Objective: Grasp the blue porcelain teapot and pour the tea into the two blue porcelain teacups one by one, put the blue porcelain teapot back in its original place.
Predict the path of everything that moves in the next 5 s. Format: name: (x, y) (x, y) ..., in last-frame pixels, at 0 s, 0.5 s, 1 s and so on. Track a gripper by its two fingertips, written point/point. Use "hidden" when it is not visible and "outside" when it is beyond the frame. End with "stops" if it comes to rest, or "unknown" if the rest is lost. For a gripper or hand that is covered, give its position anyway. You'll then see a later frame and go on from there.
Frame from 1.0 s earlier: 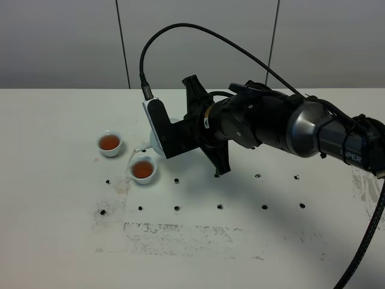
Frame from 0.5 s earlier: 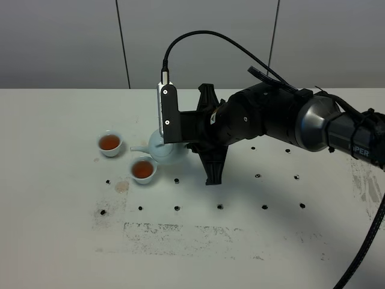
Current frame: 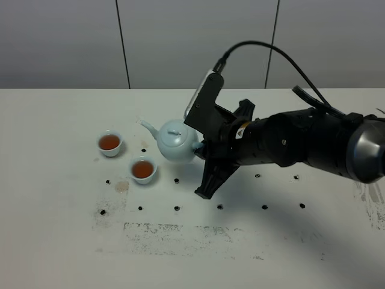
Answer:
pale blue porcelain teapot: (177, 141) (190, 145) (186, 155) (189, 161) (214, 122) (279, 111) (293, 126) (292, 137) stops
black robot gripper: (197, 152)/(201, 145) (202, 162)/(208, 157) (197, 172)/(203, 167) (199, 177)/(205, 172) (224, 141)/(230, 136) (286, 127)/(293, 125) (299, 141)/(306, 139) (298, 150)/(306, 148) (299, 148)/(307, 146) (294, 145)/(313, 141) (309, 108)/(334, 103)

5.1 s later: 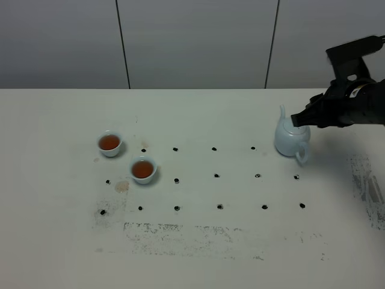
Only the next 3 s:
black robot gripper: (312, 101)/(337, 95) (339, 85)/(365, 80) outside outside outside outside outside

